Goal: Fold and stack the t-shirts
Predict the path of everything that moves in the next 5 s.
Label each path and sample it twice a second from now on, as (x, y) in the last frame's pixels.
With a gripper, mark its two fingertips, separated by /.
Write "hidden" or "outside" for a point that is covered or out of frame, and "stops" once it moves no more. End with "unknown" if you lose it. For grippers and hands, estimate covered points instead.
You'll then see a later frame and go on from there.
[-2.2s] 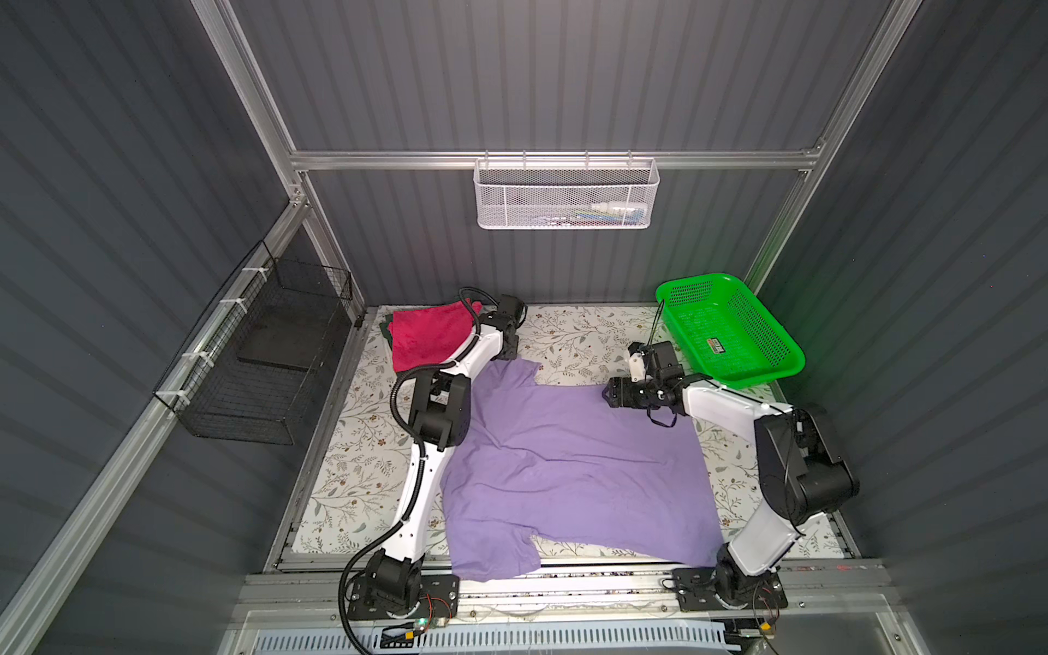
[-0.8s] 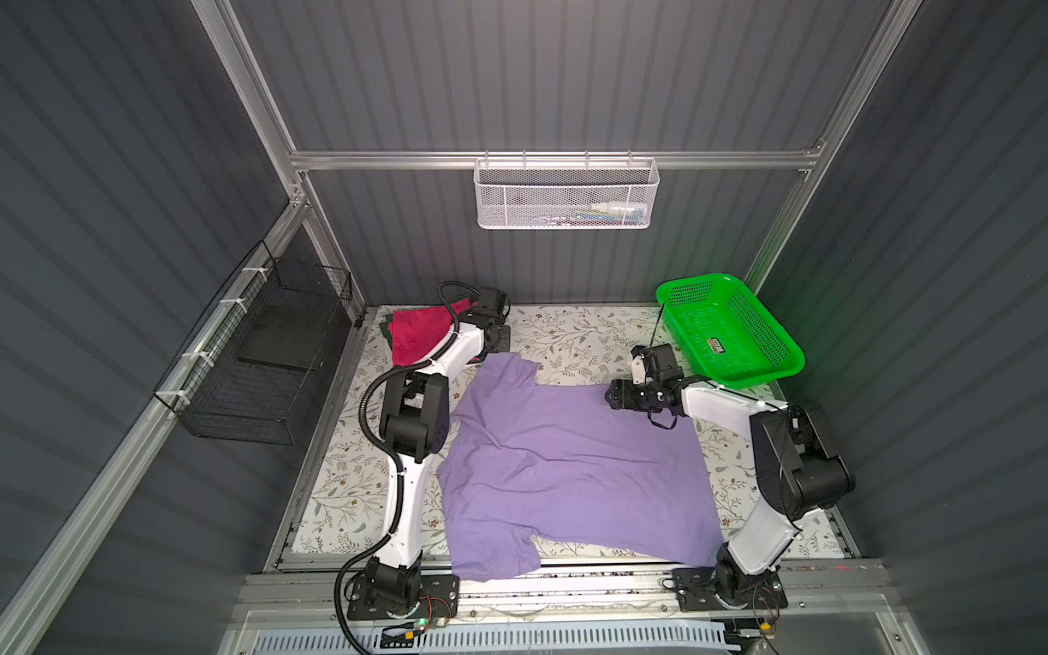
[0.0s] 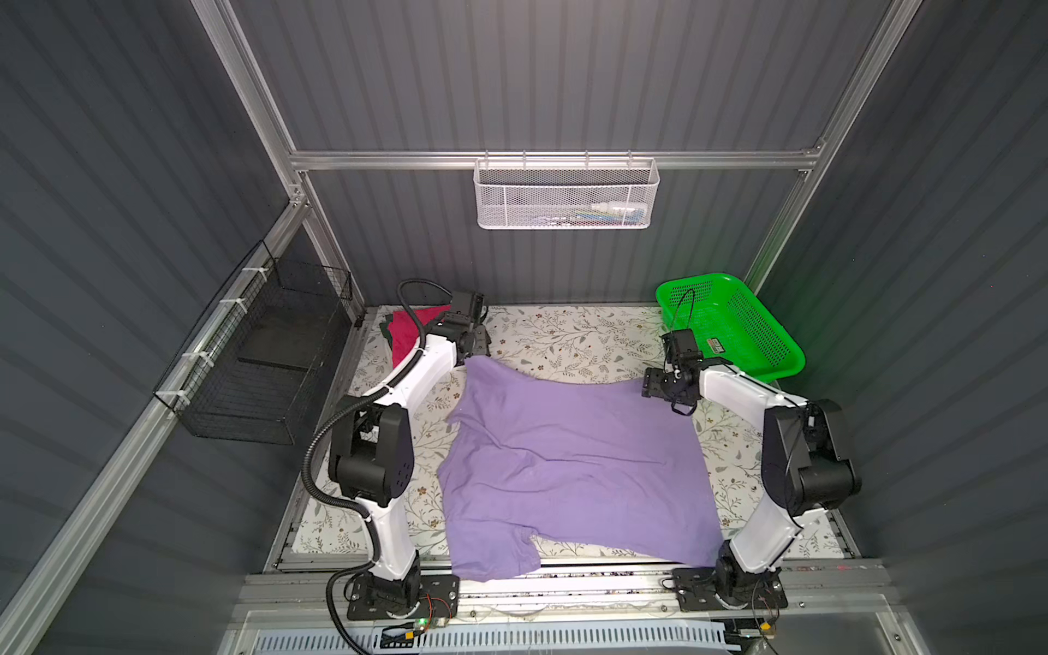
left gripper: (478, 355)/(485, 355) (462, 365)/(468, 365) (458, 367)/(465, 367) (458, 371)/(465, 370) (458, 372)/(465, 370) (458, 373)/(464, 371) (457, 372)/(463, 370) (458, 373)/(465, 371) (465, 344)/(472, 343) (463, 355)/(468, 353) (457, 377)/(463, 374)
right gripper: (644, 382)/(644, 393) (650, 377)/(653, 383) (647, 372)/(652, 378) (646, 373)/(653, 378) (647, 371)/(653, 376) (648, 370)/(654, 375) (649, 371)/(656, 376) (653, 372)/(659, 377) (660, 360)/(665, 365) (664, 369)/(668, 374) (666, 383)/(670, 389)

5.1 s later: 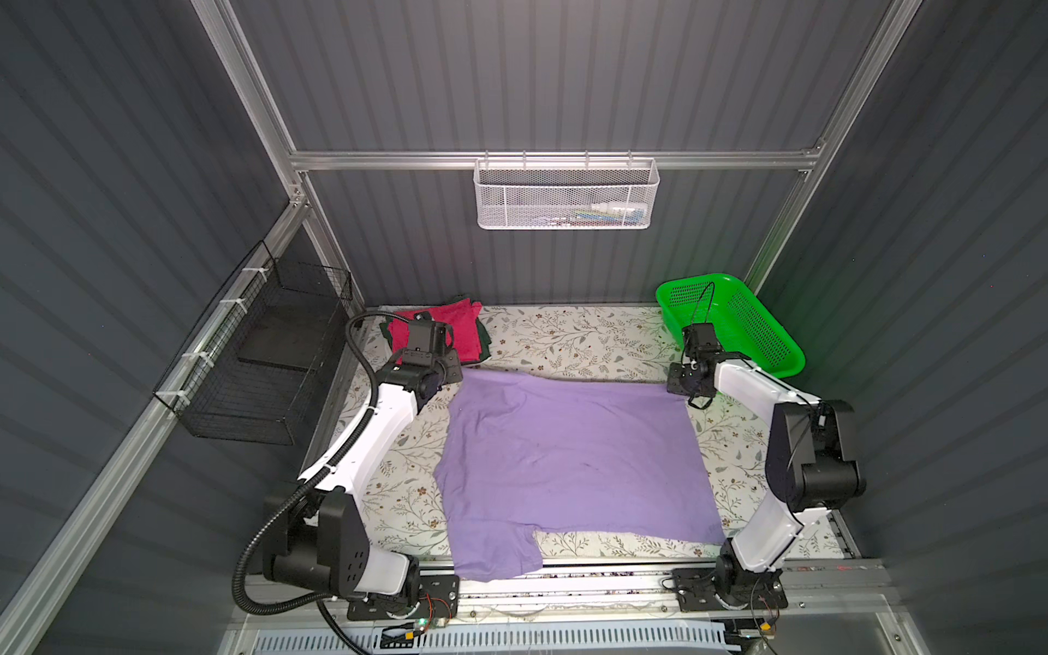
left gripper: (457, 380)/(462, 377) (454, 407)/(458, 403) (452, 442)/(460, 434) (477, 445)/(487, 434) (510, 425)/(517, 412) (514, 426)/(521, 414) (515, 433)/(523, 425) (502, 431)/(511, 425) (471, 410)/(481, 406) (460, 404)/(470, 400) (450, 409)/(460, 404)
right gripper: (666, 385)/(670, 391) (666, 394)/(670, 400) (668, 401)/(672, 408) (662, 399)/(664, 410) (647, 393)/(648, 407) (639, 395)/(642, 409) (638, 395)/(641, 409) (636, 396)/(640, 410) (636, 400)/(639, 413) (639, 399)/(641, 411) (644, 392)/(646, 401)

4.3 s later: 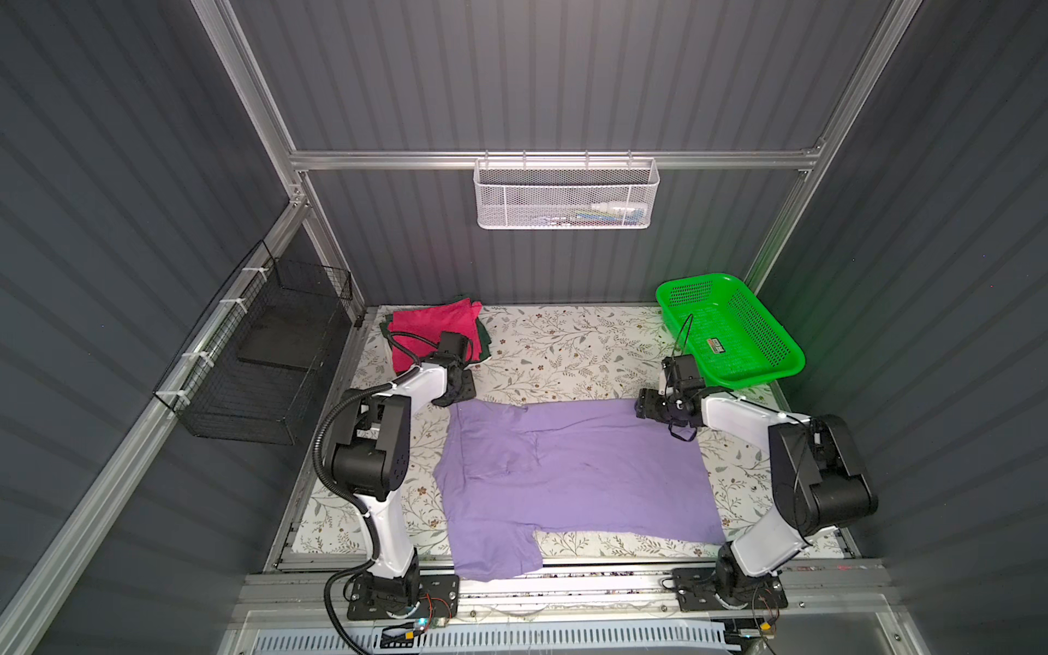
purple t-shirt: (568, 475) (562, 472) (557, 470) (557, 470) (557, 470) (555, 465) (551, 442) (550, 419) stops
left gripper: (463, 403)/(473, 398) (454, 408)/(463, 403) (444, 413)/(454, 408) (444, 413)/(454, 408) (444, 411)/(454, 406) (446, 399)/(454, 396) (447, 374)/(455, 371) (446, 360)/(456, 356) (446, 397)/(460, 390) (452, 495)/(471, 486) (453, 519)/(473, 511)
right gripper: (637, 401)/(639, 414) (642, 395)/(644, 404) (647, 388)/(650, 395) (644, 388)/(650, 393) (644, 388)/(651, 393) (646, 383)/(652, 388) (644, 366)/(650, 371) (644, 346)/(649, 354) (651, 370)/(652, 383) (664, 440)/(664, 453) (673, 446)/(673, 459)

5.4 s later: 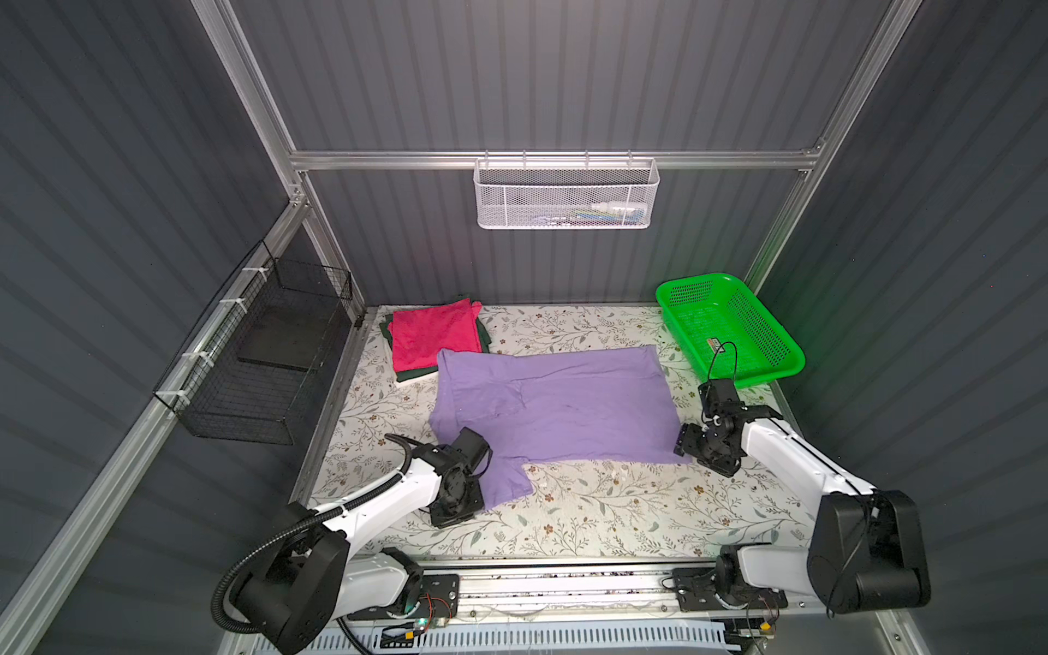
left gripper: (455, 522)/(473, 516) (457, 521)/(468, 516) (457, 521)/(468, 516) (459, 514)/(469, 509) (456, 504)/(465, 499) (453, 494)/(461, 489) (461, 461)/(469, 456) (457, 423)/(464, 418) (462, 399)/(469, 394) (469, 387)/(477, 382) (485, 416)/(496, 410)
right gripper: (676, 444)/(676, 455) (676, 454)/(678, 462) (678, 450)/(681, 457) (678, 454)/(681, 460) (681, 460)/(684, 467) (683, 460)/(687, 466) (676, 433)/(680, 439) (676, 413)/(679, 420) (672, 404)/(675, 411) (668, 396)/(669, 405) (652, 407)/(653, 418)

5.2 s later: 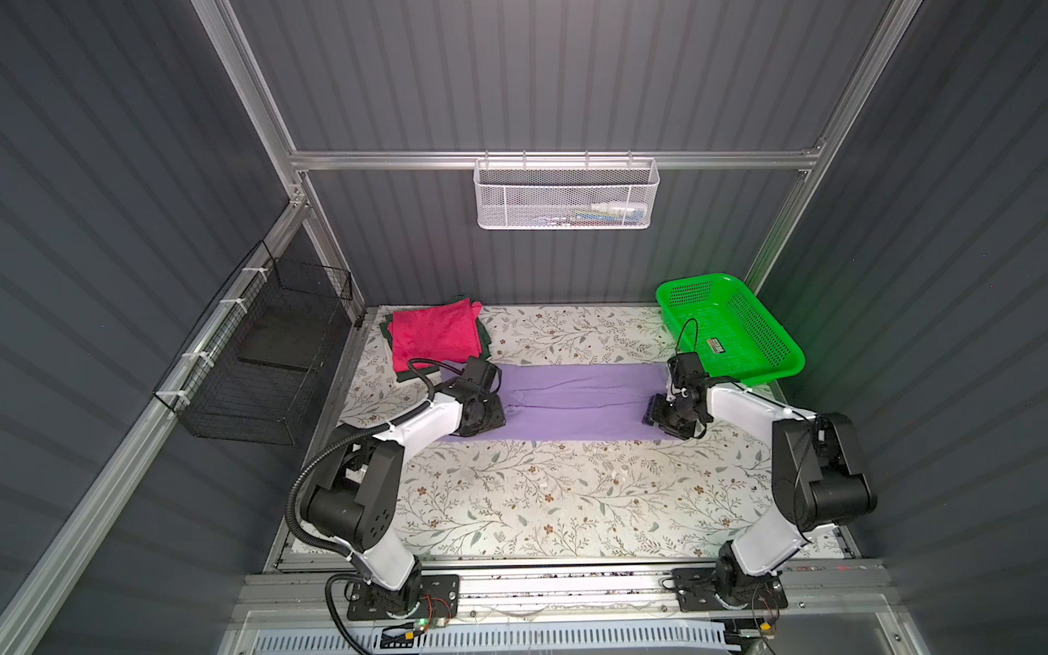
left gripper: (493, 429)/(504, 422) (494, 429)/(505, 423) (501, 407)/(513, 401) (508, 385)/(519, 382) (488, 414)/(498, 410) (470, 425)/(481, 420) (462, 431)/(472, 426) (463, 426)/(473, 421) (466, 420)/(476, 415) (473, 413)/(483, 408) (480, 406)/(490, 401)
right gripper: (645, 413)/(645, 424) (645, 413)/(645, 424) (645, 413)/(645, 425) (645, 412)/(645, 423) (642, 402)/(642, 412) (643, 403)/(643, 413) (650, 409)/(650, 419) (645, 440)/(646, 450) (639, 450)/(641, 460) (633, 429)/(634, 439) (627, 408)/(627, 418)

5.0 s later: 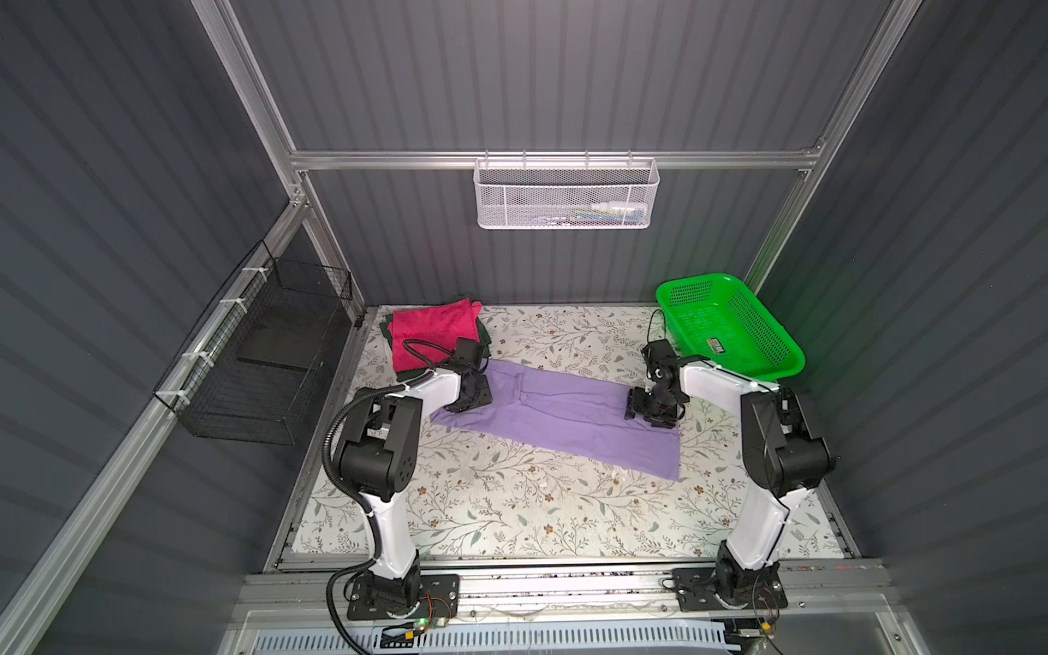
left gripper: (480, 406)/(490, 401) (505, 378)/(515, 375) (526, 355)/(535, 349) (539, 336)/(546, 326) (537, 332)/(543, 320) (522, 332)/(529, 316) (501, 405)/(508, 389) (492, 484)/(500, 471) (498, 511)/(506, 501) (506, 521)/(513, 513) (513, 519)/(518, 513)
right gripper: (627, 408)/(627, 418) (610, 445)/(610, 455) (587, 472)/(587, 484) (558, 487)/(556, 498) (548, 484)/(548, 496) (574, 452)/(586, 466) (603, 435)/(620, 452) (616, 468)/(632, 484) (612, 497)/(624, 509) (601, 506)/(611, 514) (604, 509)/(611, 516)

